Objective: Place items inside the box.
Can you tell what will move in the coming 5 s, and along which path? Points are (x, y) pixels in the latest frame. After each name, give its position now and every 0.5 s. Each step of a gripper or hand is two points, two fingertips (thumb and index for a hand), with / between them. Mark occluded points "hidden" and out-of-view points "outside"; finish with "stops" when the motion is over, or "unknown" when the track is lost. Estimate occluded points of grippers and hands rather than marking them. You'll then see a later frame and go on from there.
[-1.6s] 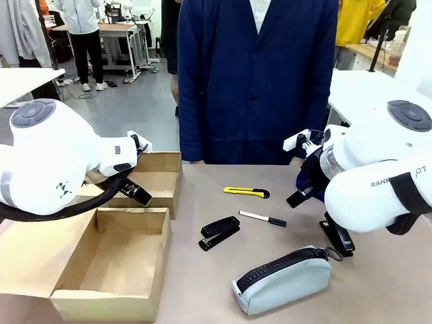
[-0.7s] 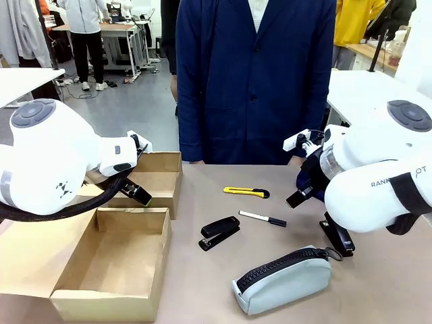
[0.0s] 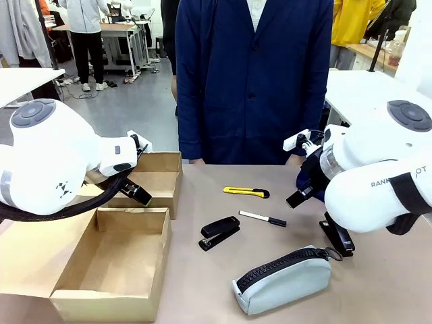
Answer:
black stapler: (337, 234) (337, 234) (337, 234) (337, 234) (337, 234) (337, 234) (337, 234) (337, 233) (300, 189) (242, 166) (186, 174)
hand on the left: (203, 167)/(197, 176) (203, 167)/(197, 175) (203, 166)/(197, 175) (203, 166)/(197, 175) (203, 166)/(197, 175) (202, 167)/(196, 176) (199, 166)/(193, 175) (197, 164)/(192, 173) (217, 153)/(213, 161) (209, 155)/(204, 160) (175, 168)/(165, 172)
hand on the right: (286, 166)/(291, 175) (284, 166)/(290, 174) (283, 165)/(289, 174) (282, 165)/(287, 173) (282, 164)/(287, 173) (293, 161)/(299, 175) (314, 204)/(332, 222) (326, 234)/(344, 252) (294, 189)/(304, 205) (274, 160)/(282, 174) (278, 162)/(285, 173)
robot's left gripper: (149, 203)/(127, 189) (147, 176)/(124, 167) outside/(10, 176) outside outside outside stops
robot's right gripper: (310, 188)/(287, 204) (336, 174)/(310, 175) outside outside outside outside outside outside outside outside outside

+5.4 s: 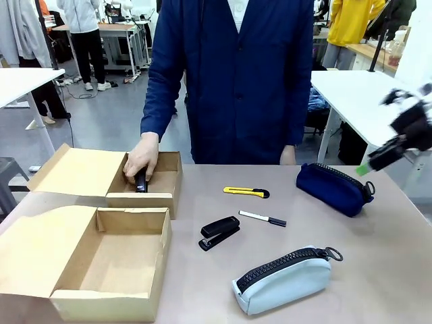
navy blue pencil case: (334, 189) (334, 189) (334, 189) (334, 189) (352, 192) (381, 196) (411, 200) (421, 202) (408, 212) (387, 200) (288, 220)
white marker with black cap: (263, 218) (263, 218) (263, 218) (263, 218) (263, 218) (263, 218) (263, 218) (263, 218) (231, 162) (158, 178) hidden
hand on the left: (148, 179)/(134, 182) (188, 133)/(181, 138) outside outside outside outside (269, 210)/(281, 214) (273, 218)/(282, 225) (249, 168)/(245, 178) (157, 180)/(149, 182) (162, 188)/(153, 192)
robot's right gripper: (377, 159)/(364, 170) (352, 165)/(339, 179) (341, 170)/(326, 180) (340, 181)/(330, 188) (337, 185)/(330, 189) (338, 186)/(337, 186) (412, 193)/(411, 194) outside (416, 214)/(414, 214) (389, 199)/(386, 199) (268, 215)/(265, 214)

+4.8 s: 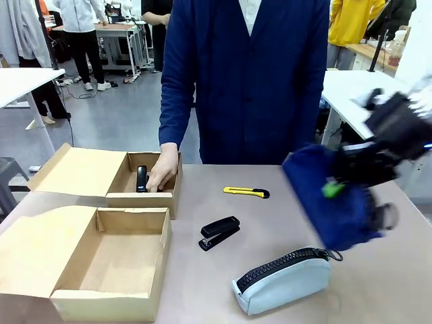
navy blue pencil case: (333, 198) (219, 252) (215, 239) (146, 245) (108, 251) (114, 253) (126, 257) (131, 262) (134, 264) stops
hand on the left: (161, 187)/(153, 192) (162, 188)/(153, 192) (178, 152)/(167, 161) outside outside outside outside outside (240, 152)/(237, 161) outside outside
robot's right gripper: (328, 196)/(326, 195) (219, 246)/(216, 247) (218, 236)/(215, 236) (132, 220)/(129, 218) (118, 242)/(115, 241) (124, 245)/(121, 244) (134, 249)/(131, 248) (138, 263)/(135, 262) (151, 261)/(118, 252) (150, 262)/(117, 253) (152, 263)/(113, 252)

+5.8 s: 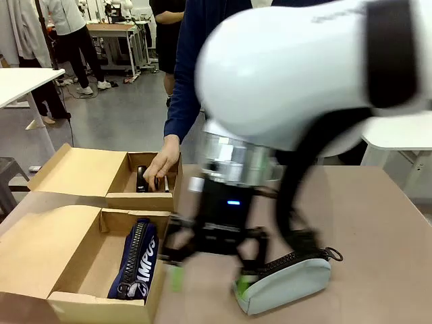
light blue pencil case: (283, 280) (283, 280) (283, 280) (283, 280) (283, 280) (283, 280) (283, 280) (283, 280) (283, 280) (279, 253) (271, 207)
hand on the left: (160, 176)/(153, 189) (159, 173)/(146, 184) (221, 144)/(217, 148) outside outside outside outside (199, 169)/(192, 177) (199, 166)/(193, 174) (204, 163)/(198, 170) (212, 161)/(206, 164)
hand on the right: outside (290, 167)/(296, 176) (281, 167)/(287, 176) (275, 166)/(281, 174) (272, 165)/(277, 174) (279, 165)/(284, 174) (280, 163)/(285, 172) (280, 157)/(283, 162) (270, 207)/(274, 216) (269, 211)/(268, 221) (275, 185)/(263, 194)
robot's right gripper: (206, 293)/(148, 283) (314, 270)/(266, 237) (395, 140)/(389, 75) outside outside outside outside (417, 256)/(397, 223) (394, 226)/(377, 210) outside outside

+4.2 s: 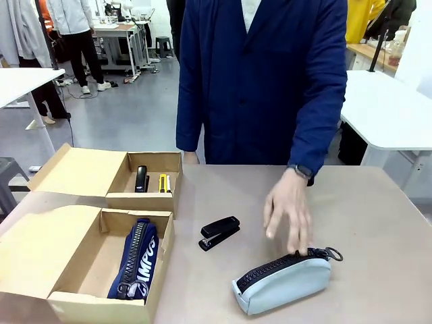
light blue pencil case: (283, 280) (276, 234) (258, 192) (198, 161) (161, 150) (160, 168) (159, 178) stops
black stapler: (219, 233) (219, 233) (219, 233) (219, 233) (219, 233) (219, 233) (219, 233) (219, 233) (221, 235) (226, 238) (231, 236)
hand on the left: (198, 165)/(193, 173) (207, 162)/(201, 168) (208, 157)/(201, 159) (181, 138)/(169, 138) (163, 136)/(149, 135) (161, 161)/(146, 160) (167, 173)/(153, 173) (184, 166)/(176, 170) outside outside outside
hand on the right: (266, 227)/(271, 237) (272, 201)/(266, 210) (272, 175)/(261, 183) (254, 151)/(254, 157) (242, 137)/(250, 142) outside outside outside outside outside outside
robot's right gripper: outside outside outside outside (304, 245)/(306, 266) (279, 221)/(285, 251) (211, 209)/(226, 236) (205, 222)/(222, 245) (213, 238)/(216, 244) (216, 240)/(218, 242) (216, 237)/(221, 244)

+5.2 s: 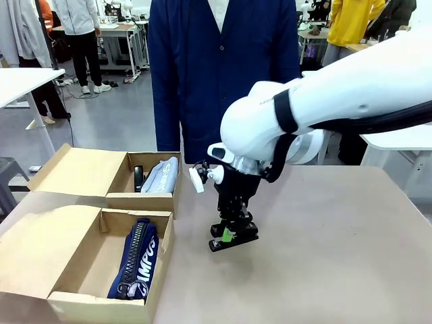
black stapler: (234, 236) (283, 259) (290, 266) (287, 231) (285, 196) (329, 215) (319, 232) (275, 245) (244, 239) (212, 234) (130, 251)
cardboard box with lid: (128, 181) (128, 181) (128, 181) (133, 176) (138, 171) (143, 178) (145, 181) stops
hand on the left: outside outside (153, 150)/(143, 151) (137, 120)/(125, 131) (120, 90)/(107, 111) (156, 128)/(146, 136) (172, 150)/(164, 152) (175, 158)/(167, 159) outside outside outside
hand on the right: outside outside (164, 155)/(166, 164) (136, 140)/(125, 164) (107, 126)/(84, 163) (146, 155)/(144, 179) (165, 176)/(172, 188) (169, 188)/(175, 192) outside outside outside
robot's right gripper: (221, 233)/(225, 240) (267, 252)/(266, 257) (274, 256)/(272, 265) (227, 236)/(217, 239) (282, 186)/(268, 183) (328, 201)/(313, 196) (339, 212)/(325, 209) (269, 235)/(257, 233) (264, 228)/(253, 225) (227, 219)/(216, 213) (130, 240)/(114, 235)

